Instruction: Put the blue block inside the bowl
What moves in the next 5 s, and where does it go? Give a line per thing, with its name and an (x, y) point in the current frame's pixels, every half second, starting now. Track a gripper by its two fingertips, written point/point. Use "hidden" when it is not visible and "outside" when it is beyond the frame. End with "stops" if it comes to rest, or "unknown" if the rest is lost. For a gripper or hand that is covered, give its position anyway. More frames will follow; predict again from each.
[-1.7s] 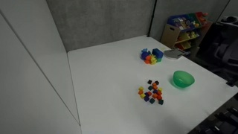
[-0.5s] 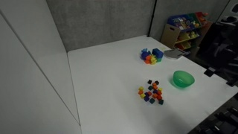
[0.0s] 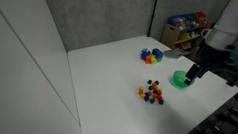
dark teal block: (161, 102) (161, 102) (161, 102) (161, 102) (161, 102) (161, 102) (161, 102) (161, 102) (161, 102) (161, 100) (160, 96)
gripper: (199, 78)/(188, 84) (189, 86)/(178, 91) (188, 88)/(177, 93) (187, 92)/(176, 96) (183, 97)/(171, 100) (177, 99)/(165, 102) (172, 100)/(161, 103) (167, 102)/(156, 105) (164, 102)/(154, 105) (165, 101)/(156, 104) (162, 101)/(157, 102)

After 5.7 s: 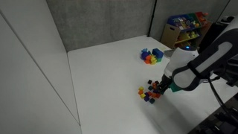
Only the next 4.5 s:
dark teal block: (159, 92) (165, 80) (176, 73) (185, 73) (187, 78) (183, 82) (179, 84) (177, 85) stops
green plastic bowl: hidden (183, 79) (183, 79) (183, 79) (183, 79) (184, 81) (183, 83) stops
gripper: (163, 92)/(159, 93) (169, 80)/(164, 81) (180, 73)/(175, 73) (190, 73)/(185, 73) (191, 79)/(186, 79) (187, 85)/(183, 85) (182, 87)/(177, 88) (184, 82)/(174, 83) (184, 74)/(173, 75) (192, 64)/(180, 67)

